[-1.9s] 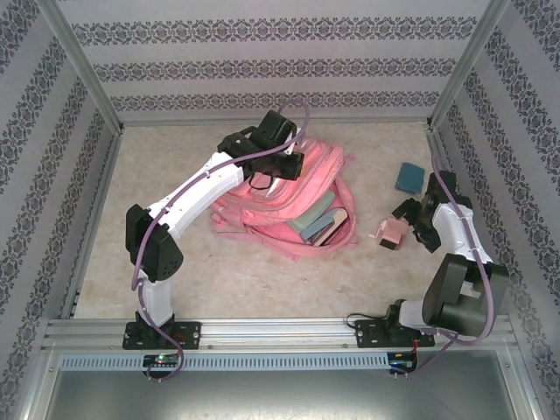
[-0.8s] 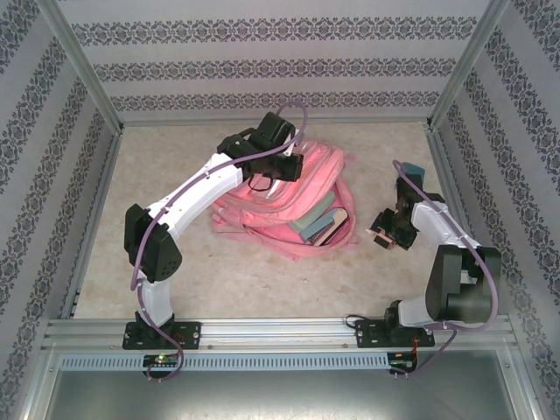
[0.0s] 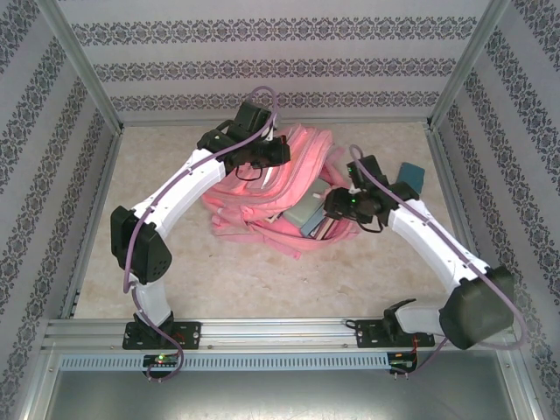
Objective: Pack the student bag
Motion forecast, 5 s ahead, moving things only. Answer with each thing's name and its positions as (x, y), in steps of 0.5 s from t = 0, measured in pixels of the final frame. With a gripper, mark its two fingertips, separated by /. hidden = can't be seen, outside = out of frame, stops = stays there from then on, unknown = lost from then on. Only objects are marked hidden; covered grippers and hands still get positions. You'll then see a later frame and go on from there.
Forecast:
teal wallet: (409, 178) (409, 178) (409, 178) (409, 178) (409, 178) hidden (409, 178) (408, 178) (407, 179) (348, 183) hidden
robot's right gripper: (332, 206)/(349, 211) (314, 179)/(328, 188) (302, 157)/(311, 170) (297, 148)/(314, 168) (334, 166)/(356, 184) (384, 177)/(408, 195) (400, 170)/(423, 186) (397, 183)/(413, 192) (395, 188)/(405, 193) (354, 196)/(365, 199) (295, 197)/(307, 197)

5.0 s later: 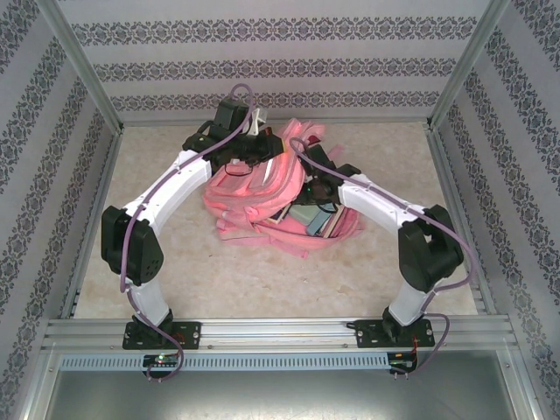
pink backpack: (281, 189) (279, 187) (278, 184) (277, 185) (281, 182) (285, 178) stops
robot's left gripper: (283, 150)/(284, 149) (281, 147)/(281, 147) (286, 147)/(287, 147) (273, 160)/(285, 154) (230, 215)/(241, 208) (238, 220)/(245, 214) (236, 215)/(243, 207) (243, 214)/(243, 214) (242, 211)/(242, 210) stops
robot's right gripper: (294, 197)/(307, 197) (293, 197)/(316, 198) (319, 206)/(332, 208) (318, 208)/(331, 211) (311, 225)/(325, 226) (289, 233)/(302, 232) (280, 235)/(293, 232) (273, 236)/(286, 233) (253, 241)/(263, 237) (253, 235)/(263, 231) (258, 229)/(258, 229)

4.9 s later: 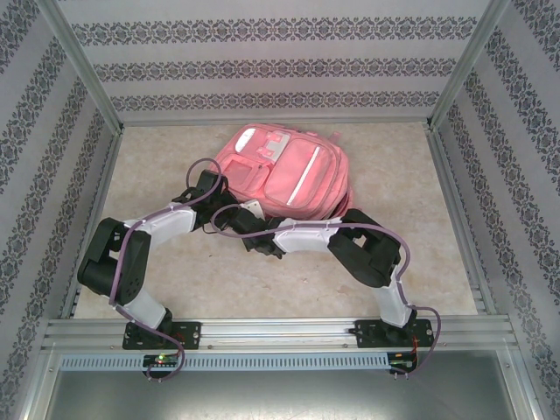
pink backpack: (283, 176) (278, 177) (281, 177) (285, 176) (289, 174) (291, 170) stops
robot's left gripper: (239, 210)/(239, 210) (235, 208)/(235, 208) (221, 201)/(221, 200) (241, 208)/(242, 208) (253, 209)/(253, 209) (258, 206)/(258, 205) (259, 204)/(260, 204) stops
robot's right gripper: (258, 229)/(258, 229) (272, 231)/(272, 231) (286, 238)/(286, 238) (303, 222)/(306, 221) (277, 235)/(286, 231) (265, 228)/(276, 224) (267, 220)/(278, 217) (268, 220)/(279, 218) (270, 224)/(281, 222) (276, 216)/(276, 216) (283, 221)/(284, 220)

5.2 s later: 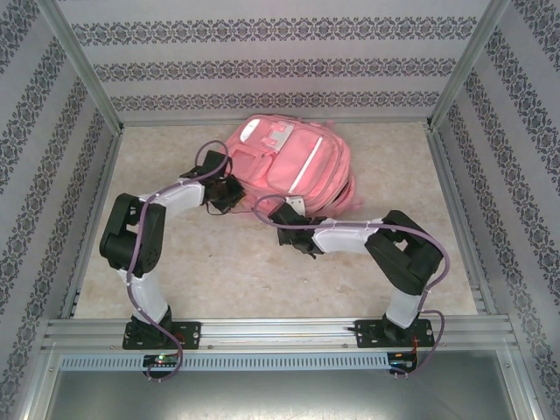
pink backpack: (288, 168) (267, 171) (264, 171) (263, 171) (260, 172) (252, 177) (243, 181) (241, 182) (240, 182) (233, 183) (223, 186)
robot's left gripper: (241, 198)/(241, 198) (213, 191)/(214, 191) (229, 213)/(238, 204) (261, 228)/(272, 218) (261, 222)/(261, 222) (208, 221)/(209, 221) (192, 221)/(200, 212) (239, 234)/(248, 223) (251, 226)/(252, 226) (212, 229)/(212, 229) (188, 233)/(189, 232)
robot's right gripper: (292, 227)/(293, 227) (297, 229)/(297, 229) (289, 232)/(289, 232) (288, 233)/(288, 233) (286, 233)/(286, 233) (281, 229)/(282, 229) (271, 230)/(271, 230) (271, 229)/(271, 229) (274, 230)/(274, 230) (282, 219)/(282, 218) (284, 202)/(284, 202)

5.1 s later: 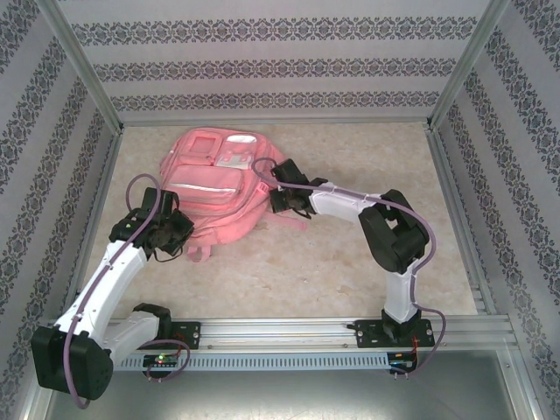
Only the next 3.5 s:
pink backpack: (220, 186) (219, 189) (224, 189) (227, 189) (229, 188) (231, 188) (233, 188) (242, 185)
robot's left gripper: (188, 232)/(188, 232) (191, 238)/(192, 237) (226, 240)/(226, 239) (235, 221)/(264, 205) (135, 214)/(167, 201) (138, 209)/(167, 198) (149, 202)/(178, 196) (162, 197)/(192, 197)
robot's right gripper: (281, 197)/(282, 197) (289, 189)/(302, 188) (319, 172)/(341, 174) (338, 175)/(368, 181) (354, 188)/(386, 190) (364, 191)/(394, 191) stops

